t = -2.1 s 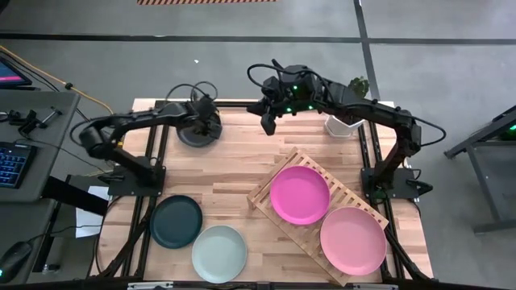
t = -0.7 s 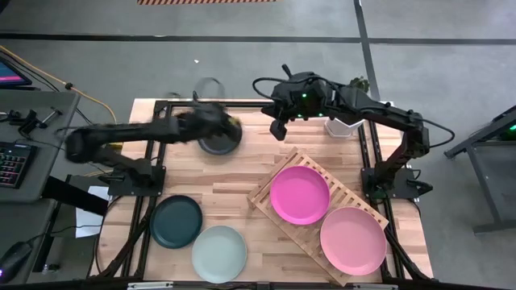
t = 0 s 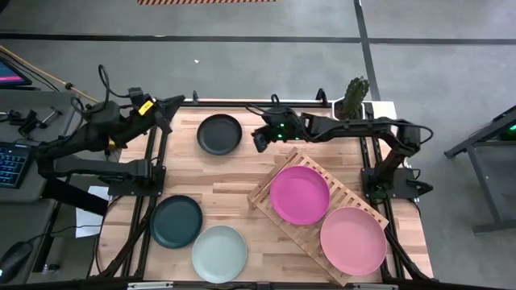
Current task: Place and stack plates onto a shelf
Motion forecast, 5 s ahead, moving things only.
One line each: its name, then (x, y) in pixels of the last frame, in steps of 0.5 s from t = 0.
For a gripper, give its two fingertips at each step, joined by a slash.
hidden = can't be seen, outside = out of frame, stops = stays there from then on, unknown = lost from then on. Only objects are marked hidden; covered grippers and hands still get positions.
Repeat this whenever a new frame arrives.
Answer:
black plate: (219, 135) (219, 135) (219, 135) (219, 135) (226, 133) (237, 130) (266, 141) (297, 173) (300, 193) stops
robot's left gripper: (185, 96)/(185, 96) (195, 102)/(195, 102) (194, 100)/(194, 100) (194, 100)/(194, 100) (194, 99)/(194, 99) (194, 99)/(194, 99) (193, 98)/(193, 98) stops
robot's right gripper: (251, 135)/(254, 133) (233, 130)/(243, 127) (233, 132)/(244, 128) (238, 130)/(241, 129) (239, 129)/(239, 129) (243, 107)/(243, 107) (271, 103)/(271, 103) (309, 147)/(309, 147) (305, 165)/(305, 165) (305, 166)/(305, 166) (306, 170)/(306, 163)

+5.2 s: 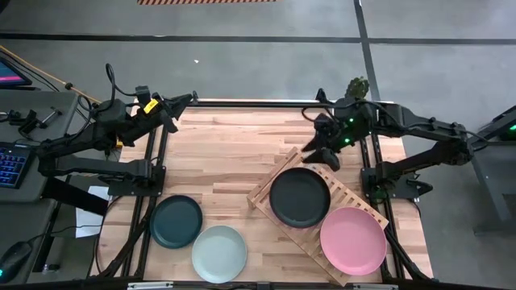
dark teal plate: (176, 222) (176, 222) (176, 222) (176, 222) (176, 222) (176, 222) (176, 222) (182, 221) (189, 220) (209, 193) (236, 168)
pale blue plate: (219, 254) (219, 254) (219, 254) (219, 254) (219, 254) (219, 254) (219, 254) (223, 256) (229, 258) stops
robot's left gripper: (191, 95)/(191, 95) (191, 95)/(191, 95) (193, 96)/(193, 96) (199, 105)/(199, 105) (217, 162)/(218, 168) (202, 198)/(199, 209) (202, 204)/(196, 214) (202, 206)/(196, 214) (199, 200)/(199, 200) (199, 170)/(199, 170) (212, 136)/(212, 136)
robot's right gripper: (303, 162)/(303, 153) (296, 147)/(296, 136) (300, 143)/(300, 132) (297, 136)/(296, 124) (297, 133)/(297, 122) (297, 134)/(297, 123) (297, 134)/(297, 123) (297, 134)/(297, 123) (297, 134)/(297, 123) (296, 135)/(297, 123) (292, 135)/(293, 124)

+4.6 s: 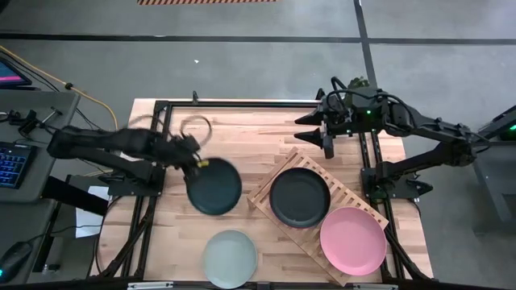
dark teal plate: (214, 186) (241, 164) (284, 177) (327, 191) (335, 214) (344, 225) (349, 228) (350, 231) (351, 235) (352, 240) (352, 240)
robot's left gripper: (200, 164)/(200, 164) (222, 139)/(222, 139) (274, 150)/(274, 150) (305, 167)/(305, 167) (322, 190)/(322, 190) (326, 197)/(326, 197) (337, 207)/(337, 207) (336, 205)/(336, 205) (336, 205)/(336, 206) (334, 206)/(335, 210) (307, 164)/(309, 169)
robot's right gripper: (295, 135)/(296, 124) (296, 131)/(296, 120) (315, 131)/(314, 119) (325, 125)/(324, 112) (321, 122)/(322, 111) (318, 121)/(320, 111) (318, 121)/(320, 111) (318, 122)/(320, 112) (319, 124)/(320, 113) (319, 124)/(320, 114) (325, 124)/(326, 113)

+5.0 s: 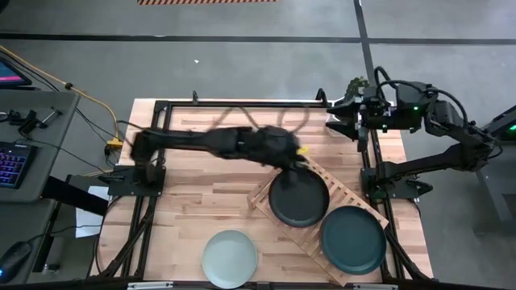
pale blue plate: (230, 259) (230, 259) (230, 259) (230, 259) (230, 259) (230, 259) (228, 250) (233, 229) (262, 200) (291, 186) (298, 193)
robot's left gripper: (307, 164)/(309, 169) (255, 166)/(256, 170) (237, 191)/(238, 196) (219, 225)/(223, 231) (215, 229)/(221, 235) (212, 235)/(218, 241) (214, 236)/(214, 237) (205, 215)/(205, 215) (243, 174)/(243, 174) (282, 161)/(282, 161) (282, 169)/(282, 169)
robot's right gripper: (325, 124)/(326, 113) (327, 131)/(327, 120) stops

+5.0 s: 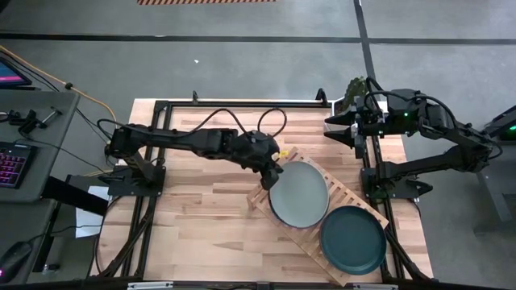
robot's left gripper: (282, 169)/(282, 169) (280, 169)/(280, 170) (279, 169)/(281, 173) (270, 139)/(272, 146) (246, 140)/(247, 145) (235, 139)/(235, 139) (235, 139)/(235, 139) (227, 136)/(227, 136) (209, 134)/(209, 134) (200, 146)/(200, 146) (197, 151)/(197, 151)
robot's right gripper: (324, 133)/(325, 122) (324, 133)/(325, 122) (324, 133)/(325, 122) (325, 134)/(325, 124) (325, 135)/(325, 124) (324, 132)/(325, 122) (324, 132)/(325, 122) (324, 132)/(325, 122) (319, 132)/(320, 123) (312, 132)/(314, 123) (312, 131)/(314, 122)

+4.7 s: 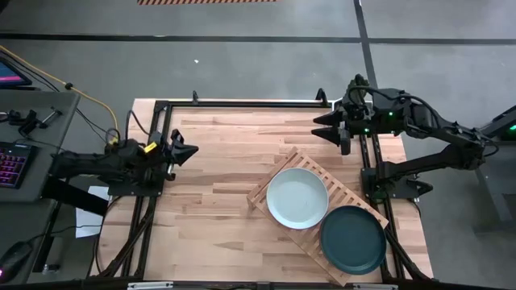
robot's left gripper: (198, 148)/(198, 148) (198, 152)/(198, 152) (202, 160)/(202, 160) stops
robot's right gripper: (312, 131)/(314, 122) (312, 132)/(313, 122) (313, 135)/(314, 126) (317, 137)/(318, 128) (341, 133)/(341, 128) (342, 149)/(342, 149) (340, 153)/(340, 153) (335, 158)/(335, 158) (330, 159)/(330, 159) (327, 160)/(327, 160) (324, 164)/(324, 164)

